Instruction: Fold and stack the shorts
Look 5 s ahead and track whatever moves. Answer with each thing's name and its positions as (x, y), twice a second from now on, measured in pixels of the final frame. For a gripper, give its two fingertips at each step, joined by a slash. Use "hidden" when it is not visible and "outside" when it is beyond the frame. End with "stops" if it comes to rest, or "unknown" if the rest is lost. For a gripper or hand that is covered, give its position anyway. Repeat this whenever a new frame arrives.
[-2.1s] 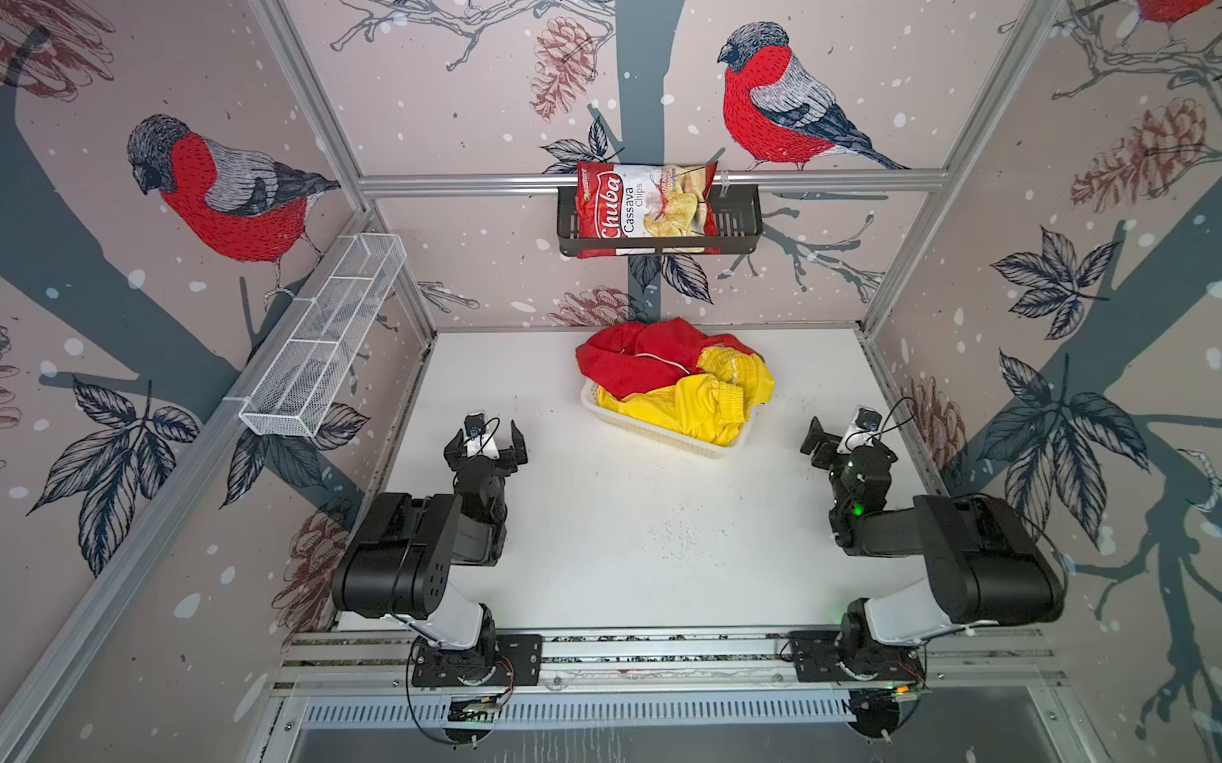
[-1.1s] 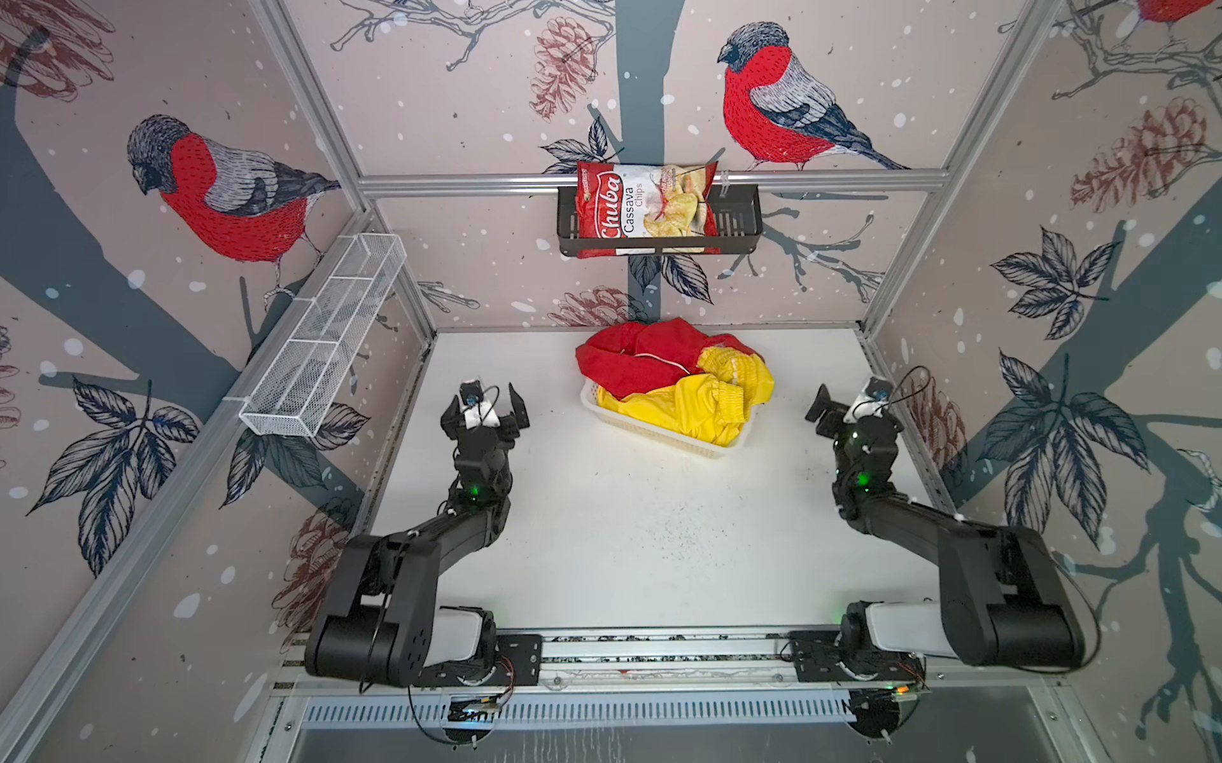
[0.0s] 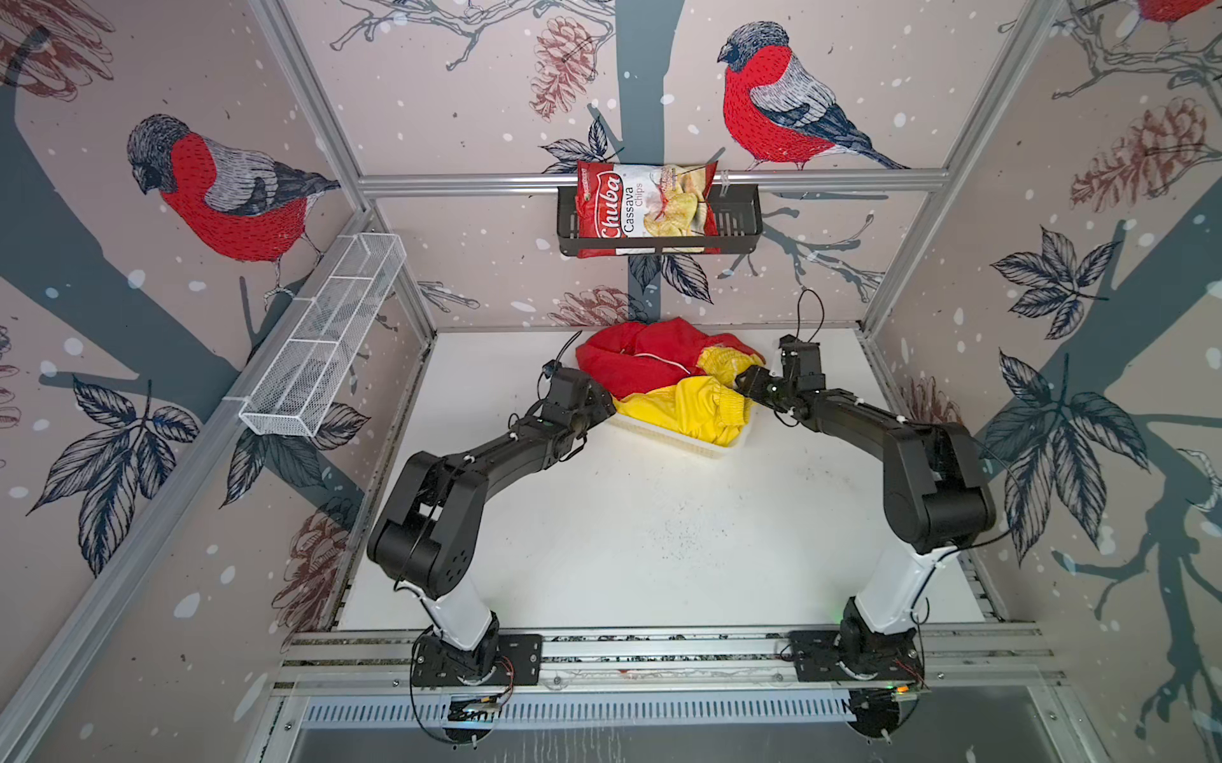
red shorts: (653, 357) (722, 364) (806, 378) (812, 380) (821, 380) (831, 381) (837, 381) (840, 381) (847, 382) (844, 383) (856, 344)
yellow shorts: (699, 399) (739, 425) (785, 422) (787, 420) (801, 420) (816, 421) (825, 422) stops
white plastic basket: (672, 397) (729, 412) (792, 408) (794, 404) (808, 404) (821, 403) stops
robot's left gripper: (582, 411)/(609, 394) (643, 385)/(661, 376) (713, 352)/(736, 344) (685, 365)/(708, 356) (717, 400)/(741, 393) (752, 396)/(774, 389) (758, 402)/(779, 393) (759, 405)/(780, 396) (761, 414)/(781, 404) stops
robot's right gripper: (736, 379)/(754, 388) (792, 426)/(796, 432) (830, 441)/(841, 470) (831, 415)/(845, 449) (800, 360)/(836, 381) (838, 379)/(876, 403) (815, 367)/(848, 385) (831, 311)/(832, 311) (821, 285)/(853, 298) (795, 362)/(830, 374) (829, 311)/(831, 312)

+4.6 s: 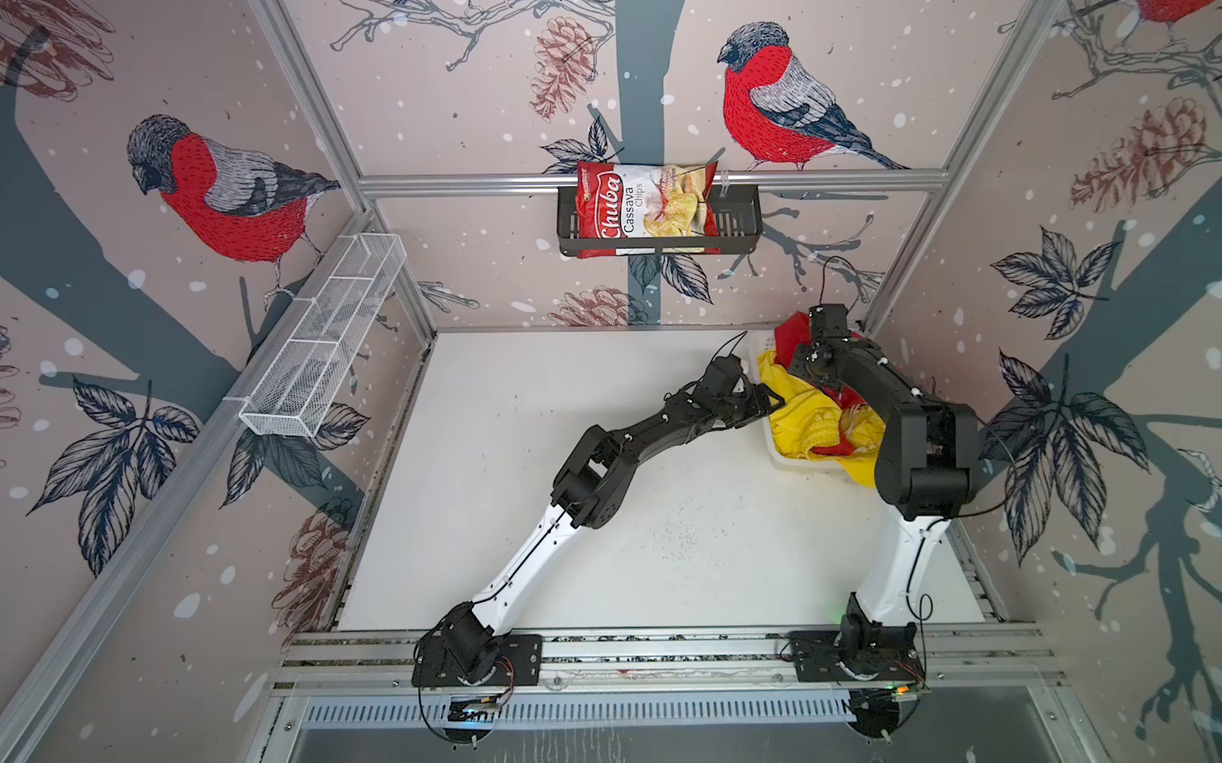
red shorts: (844, 383) (859, 334) (873, 285) (800, 295) (724, 350) (644, 382) (604, 397) (609, 397) stops
robot's left gripper: (766, 411)/(786, 402) (766, 412)/(786, 403) (770, 413)/(790, 404) (750, 377)/(772, 366) (646, 370)/(667, 356) (529, 391)/(561, 373) (526, 429)/(559, 407) (542, 415)/(571, 392) (555, 412)/(578, 393) (537, 417)/(563, 400) (552, 375)/(553, 375)
robot's right gripper: (799, 366)/(818, 372) (842, 289)/(844, 289) (943, 115)/(945, 116) (903, 94)/(903, 93) (745, 195)/(745, 194) (542, 281)/(575, 283) (610, 376)/(648, 379) (662, 378)/(704, 389) (673, 390)/(717, 395) (680, 393)/(720, 399) (714, 398)/(726, 401)

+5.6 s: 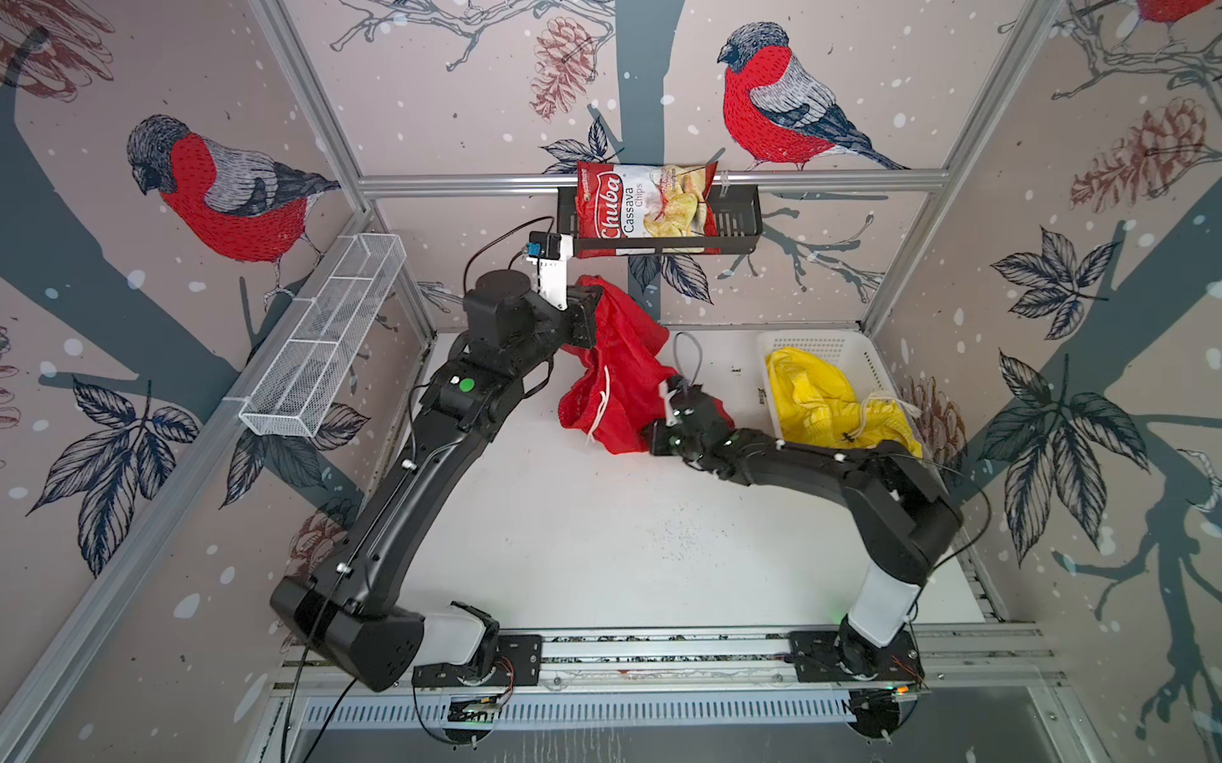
red shorts: (619, 376) (594, 438) (608, 463) (617, 491) (622, 503) (630, 488) (639, 474) (644, 467) (644, 467) (644, 456) (665, 408)
robot's left gripper: (599, 287)/(600, 287) (605, 316)/(607, 317) (610, 372)/(611, 373) (601, 413)/(602, 414) (601, 426)/(601, 427) (562, 374)/(563, 374) (542, 388)/(543, 388) (540, 397)/(542, 397) (548, 397)/(549, 397) (550, 398)/(551, 398) (539, 358)/(540, 358)
robot's right gripper: (638, 432)/(646, 432) (612, 461)/(623, 457) (695, 411)/(716, 413) (652, 435)/(675, 439) (672, 470)/(673, 470) (756, 366)/(757, 366) (722, 497)/(731, 499) (709, 436)/(732, 443) (684, 440)/(701, 445) (685, 449)/(685, 449) (779, 324)/(780, 324)

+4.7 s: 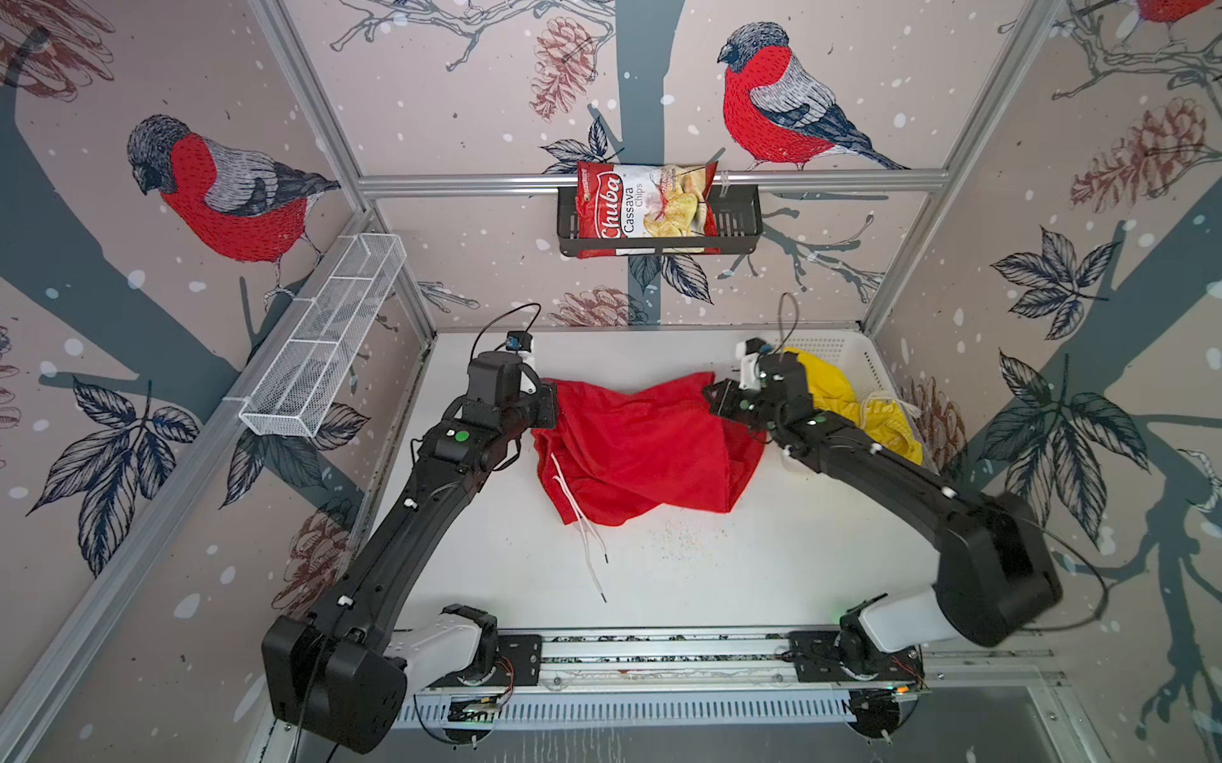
red shorts: (644, 446) (684, 374) (632, 408) (594, 471) (594, 471) (591, 458) (587, 453) (582, 455) (584, 450) (613, 419) (642, 389)
robot's left gripper: (547, 387)/(548, 388) (532, 321)/(533, 321) (525, 321)/(527, 321) (535, 411)/(536, 411) (525, 408)/(526, 407) (525, 397)/(526, 397) (519, 393)/(520, 392) (502, 399)/(503, 399) (496, 403)/(497, 403) (497, 401)/(498, 401) (528, 327)/(529, 326)
robot's right gripper: (705, 387)/(706, 388) (829, 293)/(830, 293) (847, 307)/(850, 309) (705, 475)/(719, 479) (666, 520)/(683, 520) (672, 397)/(673, 397) (670, 417)/(688, 420) (653, 451)/(675, 442) (632, 437)/(654, 423) (691, 393)/(692, 392) (782, 309)/(783, 309)

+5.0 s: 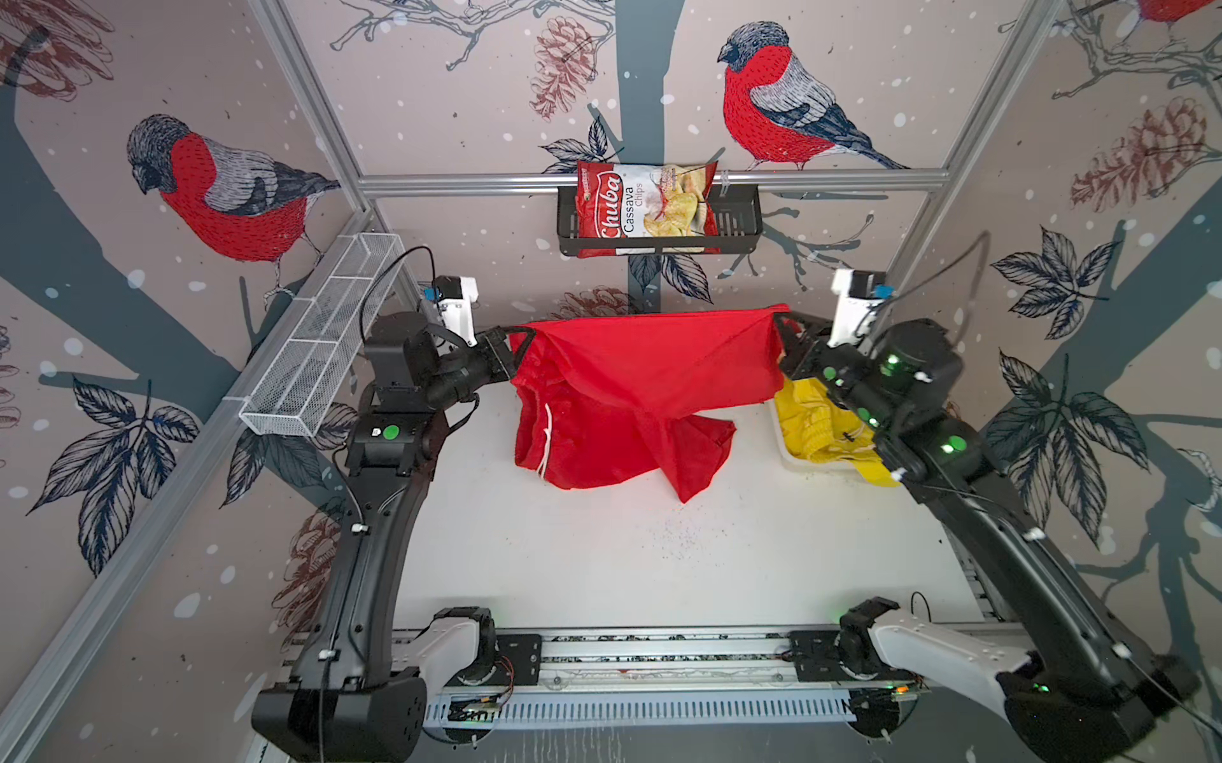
red shorts: (642, 389) (697, 364) (655, 435) (629, 445) (609, 417) (609, 420) (609, 420) (611, 420) stops
robot's left gripper: (528, 327)/(529, 327) (546, 302)/(546, 302) (535, 348)/(535, 347) (542, 371)/(542, 371) (500, 374)/(511, 359) (506, 385)/(520, 367) (552, 466)/(570, 453) (547, 482)/(564, 470) (544, 475)/(558, 465) (524, 478)/(549, 461) (497, 520)/(534, 491)
robot's right gripper: (782, 309)/(783, 309) (892, 218)/(893, 218) (743, 292)/(744, 292) (691, 311)/(692, 311) (690, 297)/(715, 303) (681, 365)/(710, 365) (693, 445)/(723, 450) (696, 435)/(697, 435) (712, 360)/(724, 363) (710, 399)/(741, 399) (730, 480)/(763, 485)

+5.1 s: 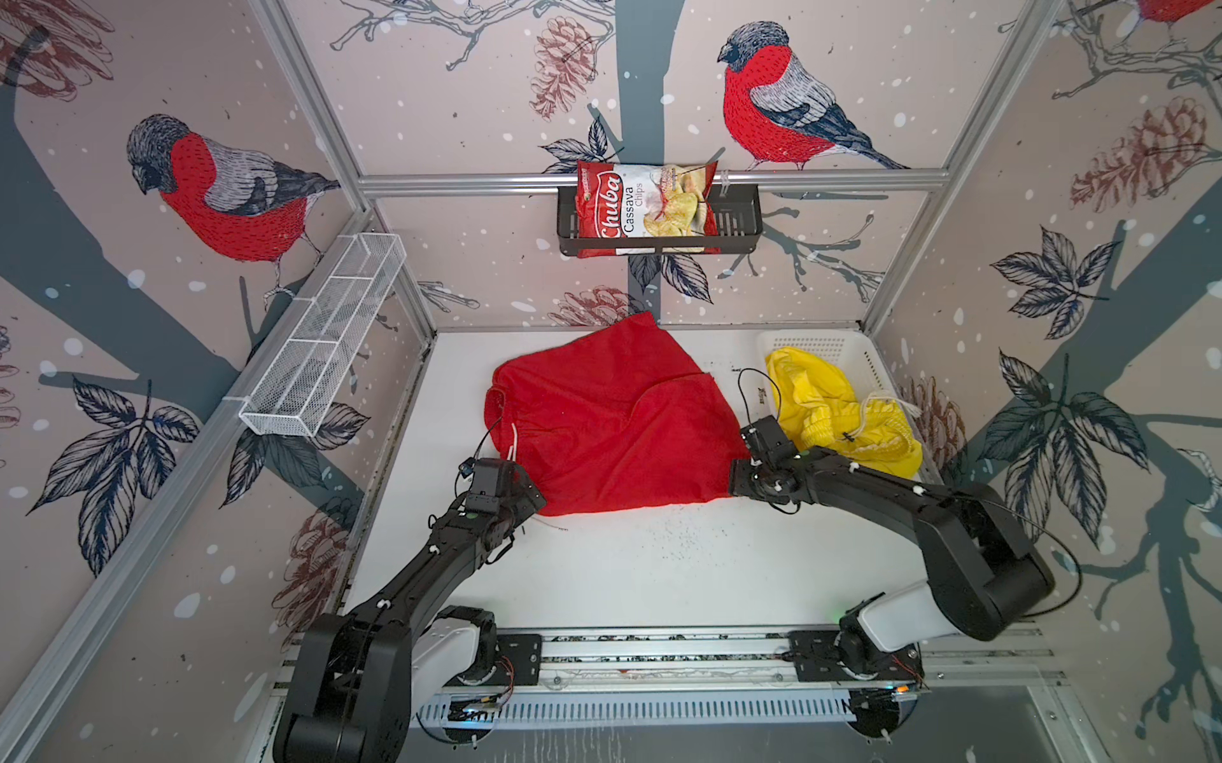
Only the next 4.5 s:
red shorts: (619, 423) (619, 427) (629, 440) (634, 453) (634, 454) stops
robot's left gripper: (497, 520)/(533, 491) (520, 499)/(523, 497) (525, 500)/(527, 498) (533, 531)/(550, 517) (525, 468)/(534, 460) (527, 424)/(531, 419) (514, 430)/(515, 427) (528, 399)/(535, 389) (515, 439)/(534, 421) (510, 518)/(538, 494)
robot's right gripper: (730, 482)/(759, 488) (748, 495)/(750, 495) (768, 523)/(769, 523) (775, 510)/(797, 522) (720, 418)/(724, 419) (668, 388)/(671, 388) (695, 394)/(696, 394) (714, 410)/(715, 410) (750, 454)/(768, 459) (754, 549)/(792, 562)

